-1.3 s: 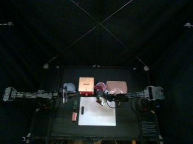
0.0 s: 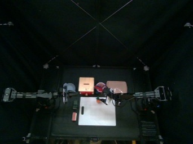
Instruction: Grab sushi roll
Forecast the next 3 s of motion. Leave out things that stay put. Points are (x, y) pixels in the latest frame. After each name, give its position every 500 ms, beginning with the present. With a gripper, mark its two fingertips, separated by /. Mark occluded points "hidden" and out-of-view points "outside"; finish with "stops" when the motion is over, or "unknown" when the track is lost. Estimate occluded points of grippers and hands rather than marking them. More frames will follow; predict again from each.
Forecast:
robot's left gripper: (77, 92)/(77, 95) (77, 91)/(77, 95) (77, 95)/(77, 100) (75, 100)/(77, 103) (75, 100)/(78, 103) (73, 98)/(76, 100) (71, 98)/(75, 100)
robot's right gripper: (99, 100)/(101, 94) (100, 101)/(102, 94) (103, 101)/(104, 95) stops

